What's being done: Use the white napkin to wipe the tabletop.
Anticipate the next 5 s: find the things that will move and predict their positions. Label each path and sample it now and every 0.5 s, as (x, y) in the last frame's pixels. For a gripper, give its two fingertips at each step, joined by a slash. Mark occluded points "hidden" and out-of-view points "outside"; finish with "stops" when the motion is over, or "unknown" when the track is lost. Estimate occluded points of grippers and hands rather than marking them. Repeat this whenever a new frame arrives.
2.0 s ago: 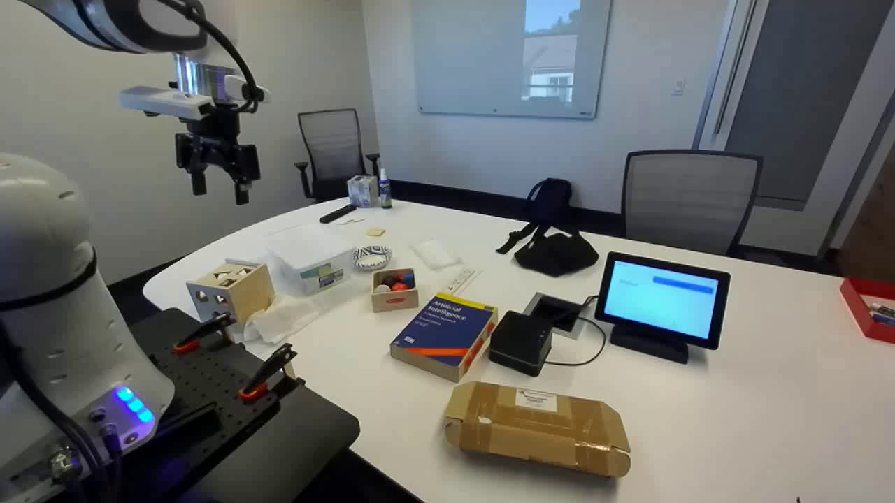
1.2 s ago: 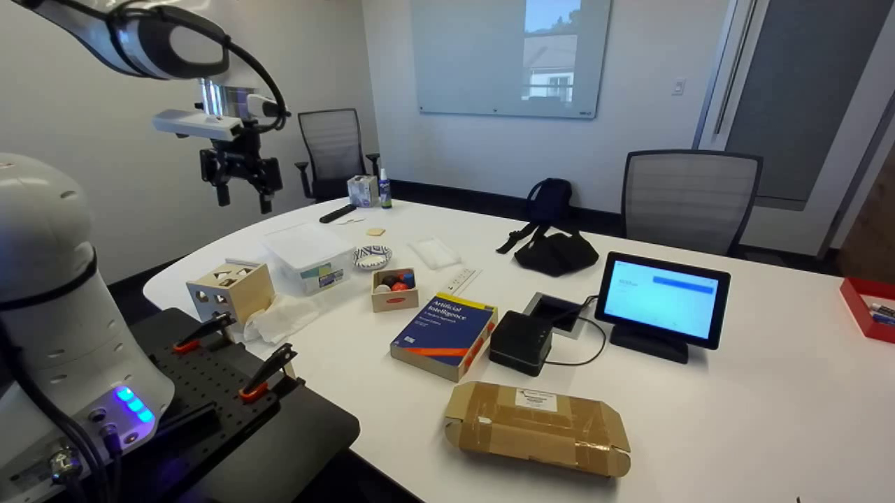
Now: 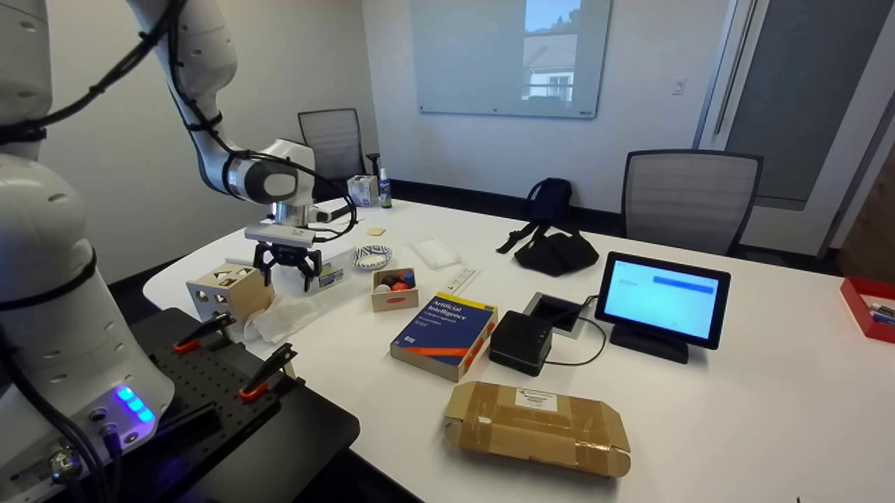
white napkin: (281, 320) (281, 320) (281, 320) (279, 322) (292, 323) (334, 321) (366, 325) (374, 331) (359, 331) (337, 322) (338, 324)
gripper: (306, 290)/(270, 286) (299, 299)/(265, 295) (291, 314)/(259, 313) (281, 321)/(268, 322) (286, 321)/(285, 321) (334, 310)/(334, 310) (368, 315)/(367, 315) (381, 326)/(380, 326) (356, 329)/(356, 329) (327, 317)/(327, 317) (341, 315)/(341, 315)

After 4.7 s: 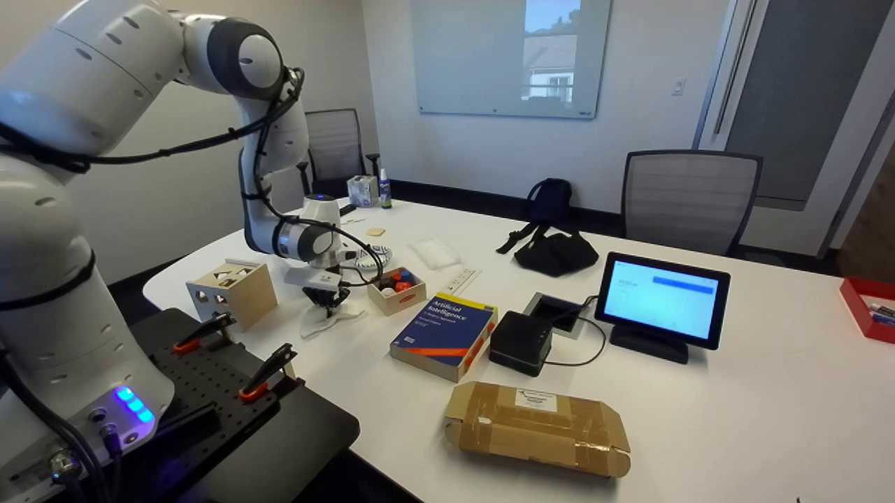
white napkin: (330, 319) (342, 327) (354, 336) (349, 335) (342, 334) (337, 334) (341, 348) (316, 349) (303, 343) (327, 346) (343, 354)
gripper: (329, 316)/(328, 316) (350, 318)/(349, 318) (359, 334)/(358, 334) (320, 336)/(319, 336) (306, 326)/(305, 326) (337, 329)/(336, 329) (344, 344)/(343, 344) (313, 344)/(312, 344) (295, 336)/(294, 336) (314, 335)/(313, 335) (348, 348)/(347, 347)

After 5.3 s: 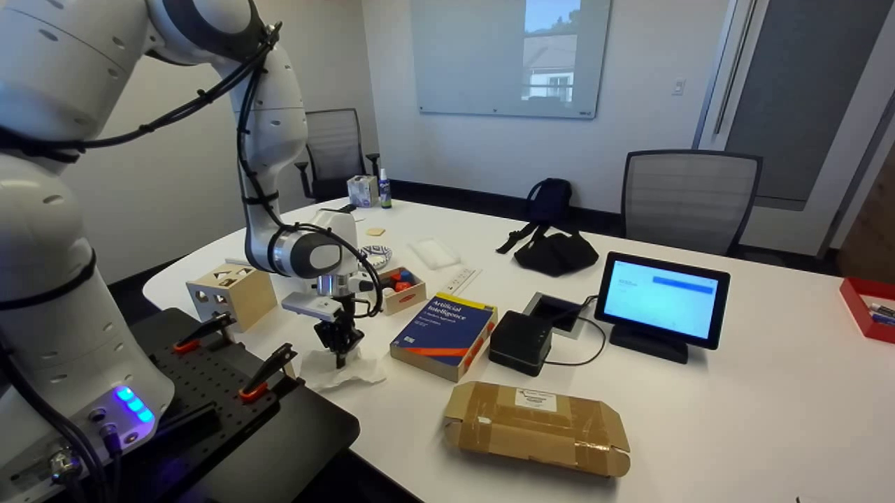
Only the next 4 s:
white napkin: (341, 369) (311, 364) (317, 348) (325, 332) (336, 334) (346, 337) (333, 323) (304, 309) (275, 305)
gripper: (342, 365)/(341, 365) (308, 360)/(307, 360) (301, 347)/(300, 347) (324, 328)/(324, 328) (361, 327)/(360, 327) (355, 334)/(354, 334) (331, 319)/(330, 318) (301, 303)/(300, 303) (273, 299)/(263, 297)

